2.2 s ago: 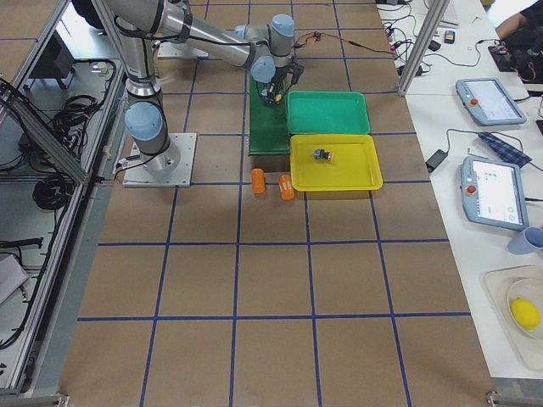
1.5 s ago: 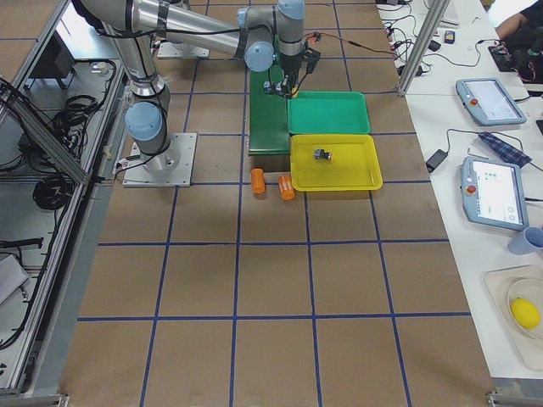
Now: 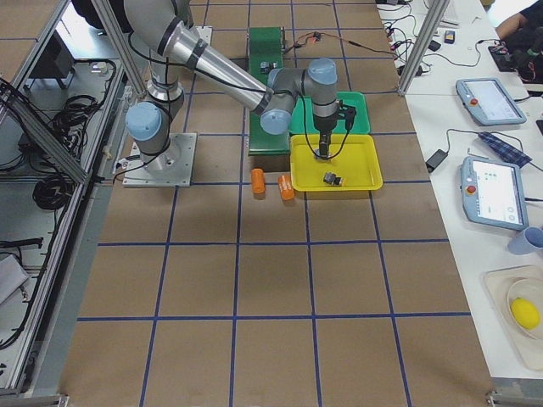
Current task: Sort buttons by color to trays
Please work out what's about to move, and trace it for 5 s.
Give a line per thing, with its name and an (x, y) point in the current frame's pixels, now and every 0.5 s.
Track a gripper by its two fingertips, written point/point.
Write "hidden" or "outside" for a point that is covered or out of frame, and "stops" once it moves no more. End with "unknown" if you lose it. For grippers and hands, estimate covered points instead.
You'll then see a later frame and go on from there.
green push button: hidden hidden hidden (274, 107) (274, 110) (274, 113) (277, 111) (291, 103) (309, 95) (311, 98) (309, 106)
green push button: (269, 67) (269, 70) (270, 74) (270, 76) hidden hidden hidden hidden (271, 91) (271, 93) (271, 96)
robot's right gripper: (329, 145)/(326, 158) (317, 114)/(312, 131) (291, 88)/(284, 104) (274, 90)/(268, 105) (273, 99)/(268, 113) (273, 108)/(268, 120) (272, 113)/(269, 119) (294, 95)/(292, 102) (314, 91)/(313, 98) (306, 97)/(307, 108) (299, 93)/(299, 108)

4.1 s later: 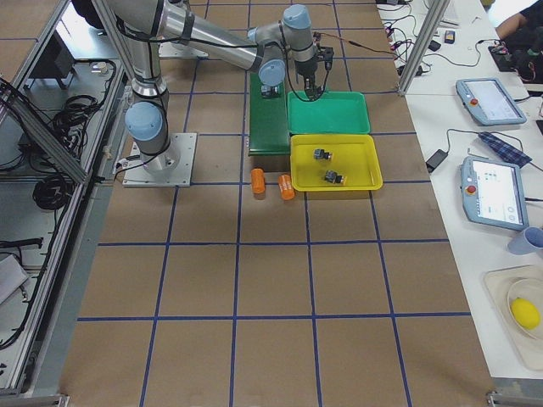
green push button: (313, 92) (311, 100) (309, 108) (306, 115) (306, 115) (306, 115) (306, 115) (306, 116) (304, 116) stops
green push button: (271, 91) (271, 94) (271, 97) (271, 100) (271, 103) (271, 107) (275, 105) (287, 101) (304, 100) (322, 99) (333, 98)
robot's right gripper: (313, 92)/(313, 100) (305, 94)/(307, 109) (296, 93)/(294, 108) (286, 90)/(283, 105) (276, 97)/(273, 112) (274, 101)/(271, 115) (272, 108)/(270, 115) (295, 89)/(293, 96) (319, 77)/(318, 85) (324, 74)/(323, 86) (322, 71)/(321, 87)

